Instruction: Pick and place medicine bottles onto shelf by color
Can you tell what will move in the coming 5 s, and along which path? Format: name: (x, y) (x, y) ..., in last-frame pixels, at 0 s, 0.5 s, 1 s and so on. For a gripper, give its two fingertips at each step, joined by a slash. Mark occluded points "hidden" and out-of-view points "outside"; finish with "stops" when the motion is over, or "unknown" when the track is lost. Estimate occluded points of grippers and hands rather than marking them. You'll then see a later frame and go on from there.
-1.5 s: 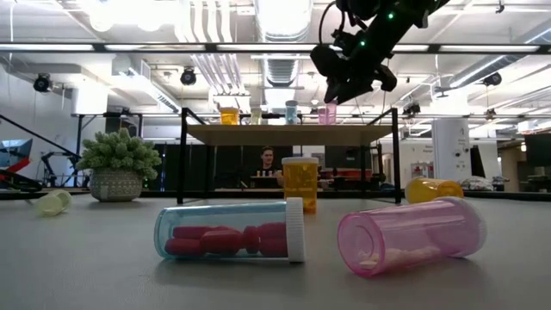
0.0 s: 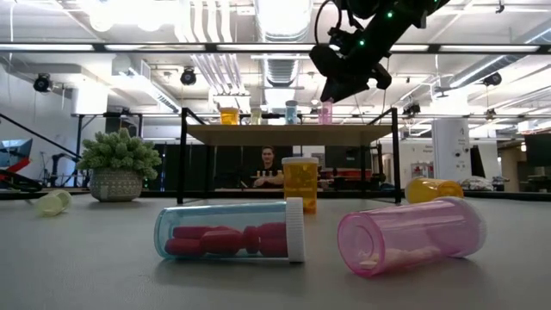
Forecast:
pink pill bottle: (327, 115) (328, 115) (328, 115) (332, 103) (337, 92) (348, 86) (388, 101) (360, 84) (346, 91) (335, 103) (331, 110)
robot's right gripper: (322, 98)/(330, 100) (323, 98)/(331, 99) (324, 100)/(331, 101) (321, 107)/(328, 108) (319, 93)/(327, 94) (354, 62)/(362, 68) (390, 79)/(398, 84) (357, 63)/(366, 68) (345, 74)/(353, 77) (332, 91)/(340, 93) (330, 94)/(338, 96)

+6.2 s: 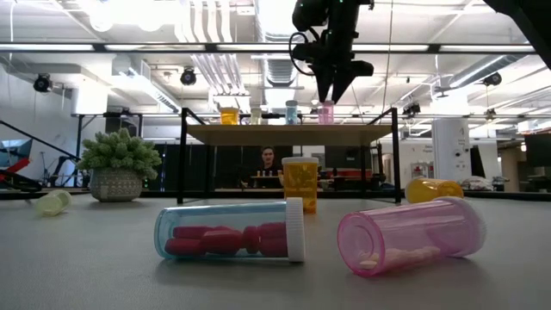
pale yellow-green pill bottle: (53, 203) (53, 203) (53, 203) (53, 203) (53, 203) (53, 203) (52, 203) (50, 203) (48, 203) (73, 191) (152, 132)
robot's left gripper: outside outside outside outside (152, 59)/(171, 42) (20, 144)/(50, 147) (16, 195)/(54, 195) (24, 203)/(59, 203) (33, 207)/(66, 206) (57, 204)/(72, 203) (163, 137)/(174, 133)
robot's right gripper: (323, 100)/(333, 103) (319, 87)/(332, 90) (330, 39)/(342, 46) outside/(373, 5) (417, 24)/(423, 32) (426, 47)/(430, 52) (410, 43)/(414, 49) (404, 43)/(409, 50) (398, 41)/(404, 48) stops

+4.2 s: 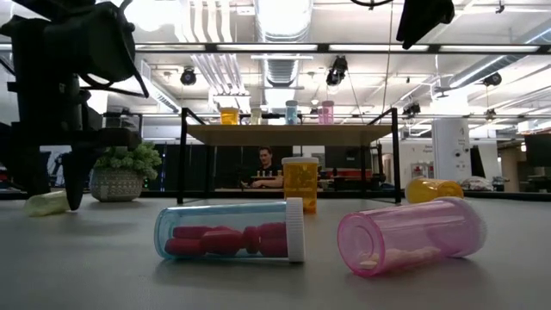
pale yellow-green pill bottle: (48, 203) (90, 183) (193, 99) (235, 68) (246, 79) (264, 99) (256, 108) (250, 115) stops
robot's left gripper: (44, 208)/(68, 206) (93, 188)/(107, 185) (198, 96)/(207, 92) (240, 54)/(247, 51) (247, 66)/(253, 64) (268, 90)/(274, 88) (260, 97)/(266, 97) (250, 106)/(256, 105) (255, 109)/(262, 109) (253, 109)/(260, 108) (251, 111)/(262, 111)

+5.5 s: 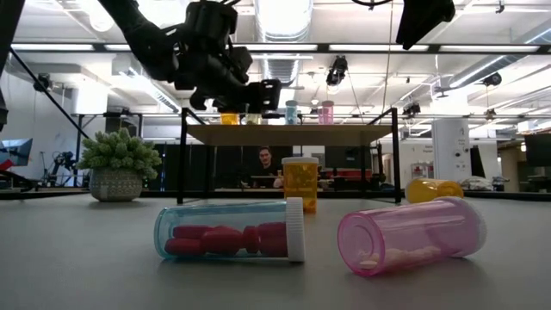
robot's left gripper: (250, 110)/(262, 110) (251, 91)/(262, 90) (247, 61)/(258, 59) (243, 80)/(250, 79) (248, 109)/(252, 109) (246, 111)/(250, 111) (244, 112)/(248, 112) (244, 114)/(247, 114) stops

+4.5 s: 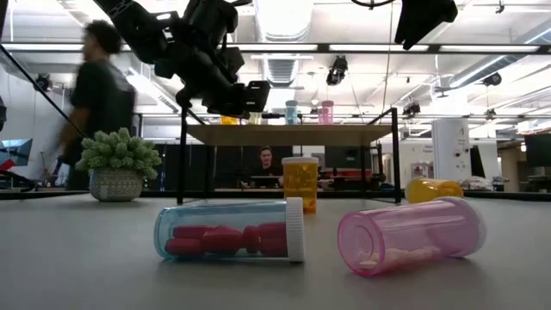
robot's left gripper: (242, 115)/(246, 116) (241, 116)/(244, 117) (243, 77)/(247, 76) (268, 51)/(274, 44) (272, 52)/(284, 35) (287, 82)/(300, 64) (294, 108)/(308, 94) (293, 111)/(306, 97) (293, 111)/(306, 97) (297, 105)/(310, 91) (293, 112)/(312, 88)
robot's right gripper: (397, 43)/(404, 49) (397, 43)/(404, 49) (398, 44)/(403, 49) (421, 54)/(423, 57) (434, 69)/(436, 73) (426, 101)/(428, 104) (425, 125)/(429, 129) (416, 139)/(422, 144) (421, 151)/(430, 159) (411, 128)/(420, 138) (398, 84)/(406, 99)

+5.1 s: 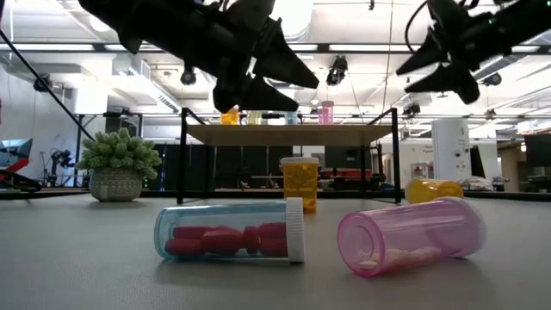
orange pill bottle: (300, 185) (300, 185) (300, 185) (300, 185) (300, 185) (306, 162) (294, 129) (246, 100) (225, 97) (220, 111) (225, 113)
robot's left gripper: (296, 106)/(314, 84) (293, 151)/(310, 144) (293, 160)/(311, 158) (291, 167)/(310, 167) (293, 170)/(308, 169) (298, 167)/(309, 166) (300, 94)/(310, 87) (230, 77)/(241, 73) (222, 103)/(236, 101) (214, 105)/(228, 105) (218, 108)/(232, 109)
robot's right gripper: (396, 75)/(404, 90) (393, 53)/(400, 70) (401, 93)/(409, 107) (414, 133)/(422, 143) (415, 135)/(423, 145) (415, 135)/(423, 144) (414, 133)/(422, 143) stops

